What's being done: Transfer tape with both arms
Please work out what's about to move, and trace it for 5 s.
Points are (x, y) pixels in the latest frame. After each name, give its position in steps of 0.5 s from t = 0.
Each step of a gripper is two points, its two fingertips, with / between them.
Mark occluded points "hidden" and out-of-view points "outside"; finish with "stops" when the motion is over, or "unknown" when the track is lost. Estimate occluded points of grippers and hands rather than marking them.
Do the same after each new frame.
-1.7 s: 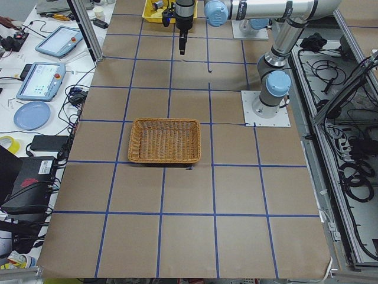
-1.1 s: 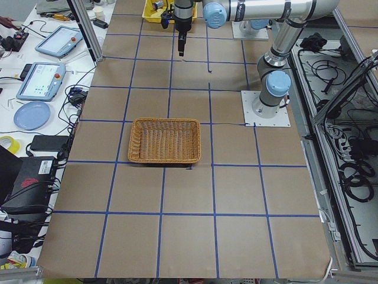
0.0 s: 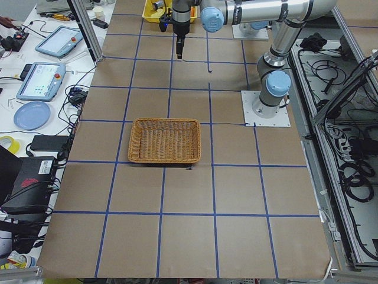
robot's right gripper: outside outside outside outside outside outside outside outside outside (174, 1)/outside (176, 7)/(171, 3)

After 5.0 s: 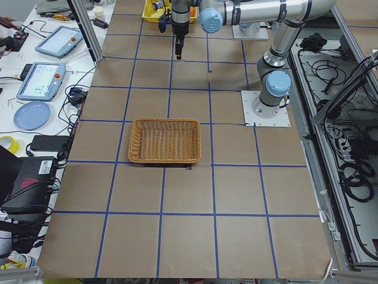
yellow tape roll: hidden hidden hidden hidden hidden (146, 43) (148, 57) stops
robot's left gripper: (179, 60)/(181, 48) (179, 60)/(181, 48) (179, 60)/(181, 48) (179, 60)/(181, 49) (179, 60)/(181, 49) (179, 60)/(181, 49) (179, 61)/(181, 49) (174, 63)/(176, 51) (165, 65)/(167, 53) (151, 63)/(152, 50) (143, 63)/(145, 51)
robot's right gripper: (176, 7)/(171, 3) (175, 7)/(174, 6) outside outside (150, 16)/(150, 14) (148, 40)/(148, 38) (150, 53)/(151, 51) (150, 56)/(152, 52) (150, 46)/(152, 39) (158, 19)/(160, 11) (172, 2)/outside

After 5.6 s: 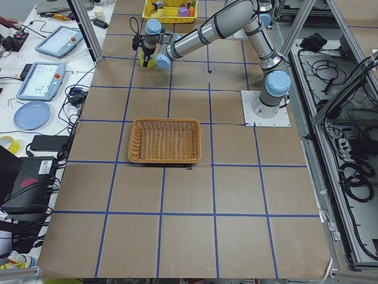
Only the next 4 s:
yellow tape roll: (148, 59) (146, 55) (143, 52) (143, 54) (155, 90) (167, 127) (170, 138) (170, 142) (170, 142)
robot's left gripper: (145, 67)/(147, 55) (149, 65)/(150, 61) (146, 58)/(146, 55) (136, 62)/(137, 59) (145, 105)/(146, 102) (164, 138)/(165, 134) (168, 145)/(168, 141) (167, 140)/(168, 126) (165, 100)/(164, 85)

